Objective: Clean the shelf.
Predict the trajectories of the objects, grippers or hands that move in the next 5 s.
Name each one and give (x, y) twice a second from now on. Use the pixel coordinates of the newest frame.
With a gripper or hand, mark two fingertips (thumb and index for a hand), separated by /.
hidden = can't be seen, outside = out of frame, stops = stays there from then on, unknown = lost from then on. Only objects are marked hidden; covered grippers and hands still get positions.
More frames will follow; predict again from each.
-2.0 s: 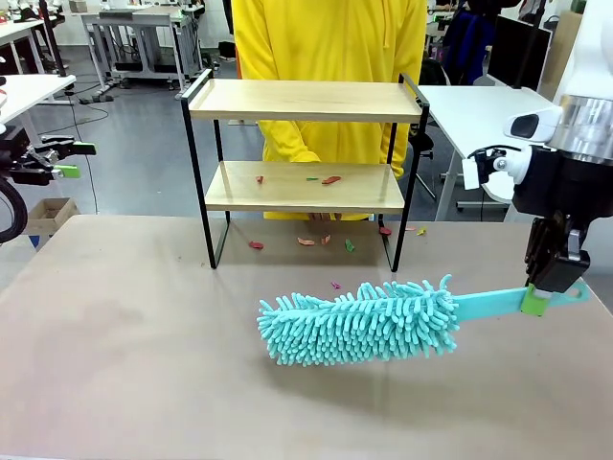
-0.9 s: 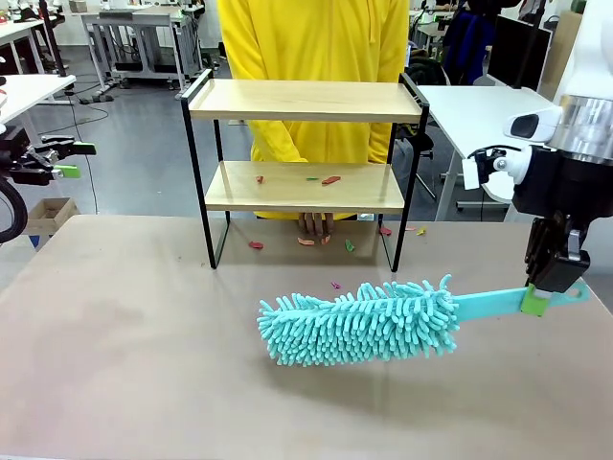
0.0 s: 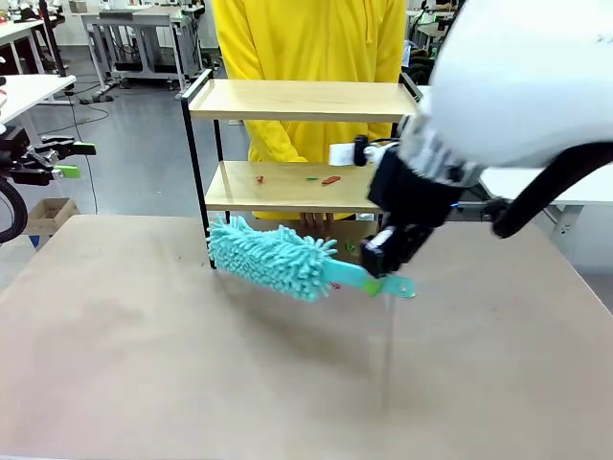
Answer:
turquoise microfiber duster: (299, 264) (283, 260) (282, 260) (260, 250) (250, 241) (248, 244) (252, 251) (274, 254) (325, 257) (364, 259) (382, 260)
hand on the left: (329, 212)/(329, 231) (329, 212)/(329, 231) (329, 212)/(329, 230) outside outside outside outside (253, 210)/(249, 217) stops
robot's right gripper: (378, 291)/(373, 294) (344, 292)/(338, 294) (332, 295)/(325, 297) (283, 285)/(275, 285) (254, 271)/(247, 270) (246, 284)/(239, 283) (245, 288)/(238, 287) (265, 292)/(259, 291) (333, 302)/(326, 301) (403, 308)/(396, 308) (402, 312)/(395, 312)

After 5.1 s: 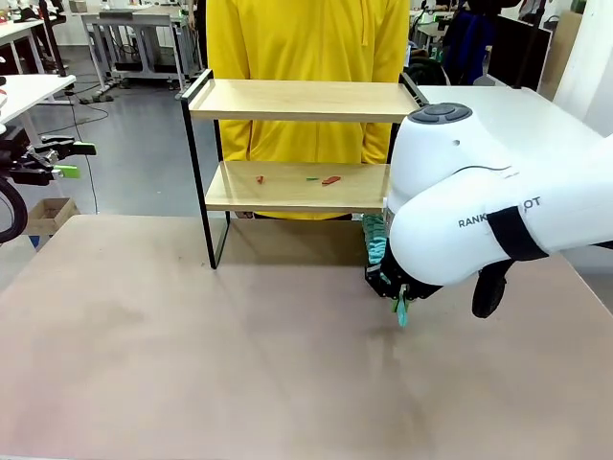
turquoise microfiber duster: (385, 261) (380, 256) (370, 273) (383, 297) (426, 317) (462, 333) stops
hand on the right: outside outside outside outside outside outside outside (295, 140)/(299, 148) (273, 149)/(268, 158) (265, 154)/(257, 163) (267, 155)/(258, 164)
robot's right gripper: (402, 310)/(394, 310) (410, 293)/(402, 293) (428, 305)/(421, 307) (496, 328)/(494, 332) outside outside stops

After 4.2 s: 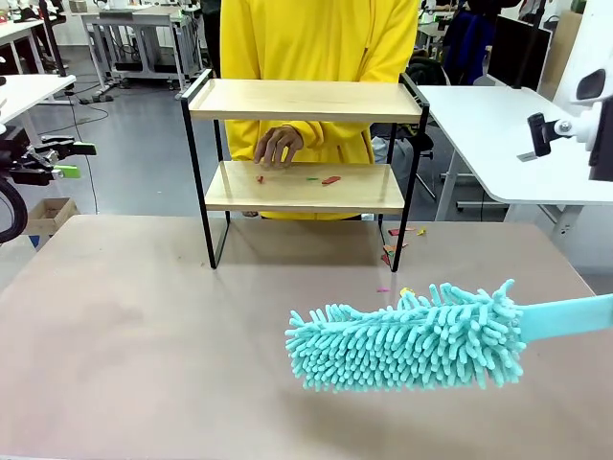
turquoise microfiber duster: (463, 333) (463, 333) (463, 333) (457, 329) (429, 313) (400, 297) (311, 237) (269, 207) (259, 195) (248, 179) (243, 171)
hand on the right: (264, 153)/(256, 162) (266, 154)/(257, 163) (268, 155)/(259, 164) (269, 156)/(261, 165) (269, 155)/(261, 164) (269, 154)/(261, 163) (270, 152)/(262, 161) (281, 136)/(282, 143) outside outside outside
robot's right gripper: outside outside outside outside outside (568, 310)/(567, 313) (367, 266)/(359, 266) (319, 249)/(309, 247) (313, 248)/(303, 247) (266, 235)/(257, 234) (238, 213)/(230, 210)

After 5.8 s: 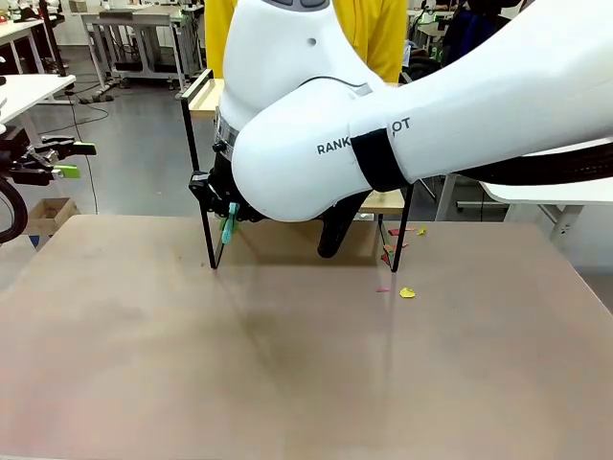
turquoise microfiber duster: (239, 176) (242, 177) (326, 174) (390, 173) (401, 173) (395, 173) (377, 176) (381, 218) (448, 294) (487, 326) (490, 329)
robot's right gripper: (231, 229)/(224, 227) (238, 230)/(230, 228) (315, 227)/(308, 225) (413, 223)/(406, 221) (420, 219)/(412, 217) (420, 216)/(413, 214) (420, 210)/(413, 209) (458, 252)/(454, 252) (580, 297)/(581, 301) outside outside

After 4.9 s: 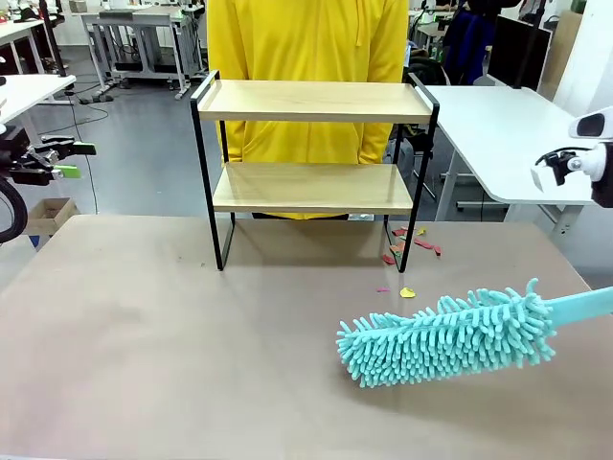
turquoise microfiber duster: (490, 329) (480, 317) (455, 288) (394, 233) (361, 206) (362, 210) stops
robot's left gripper: (81, 173)/(96, 150) (81, 173)/(96, 150) (82, 172)/(98, 149) (82, 200)/(100, 170) (92, 223)/(111, 194) (93, 224)/(112, 195) (162, 217)/(178, 188) (230, 225)/(242, 195) (257, 240)/(261, 208) (280, 249)/(283, 217) (298, 235)/(299, 224)
robot's right gripper: outside outside outside (502, 217)/(504, 220) (477, 204)/(480, 208) stops

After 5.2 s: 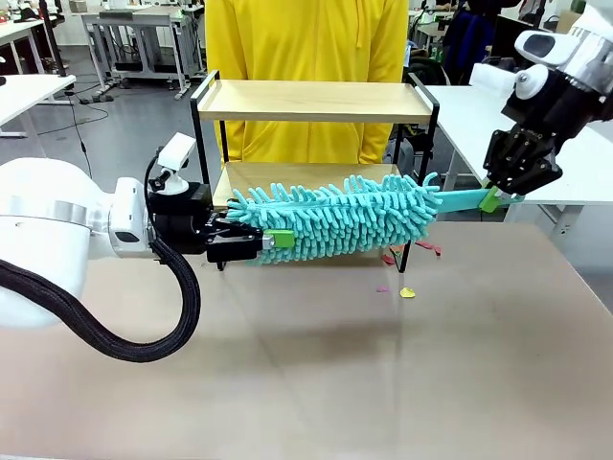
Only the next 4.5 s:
turquoise microfiber duster: (364, 216) (365, 218) (369, 221) (373, 224) (374, 225) (372, 220) (337, 186) (204, 125) (71, 63) (46, 60)
robot's left gripper: (298, 235)/(300, 223) (299, 232)/(300, 226) (298, 228)/(298, 222) (299, 232)/(300, 226) (299, 233)/(300, 227) (299, 233)/(300, 227) (274, 168)/(274, 163) (161, 25)/(160, 23) (12, 50)/(5, 50) outside
robot's right gripper: (478, 206)/(482, 210) (480, 208)/(483, 212) (477, 198)/(493, 214) (512, 149)/(535, 167) (588, 114)/outside stops

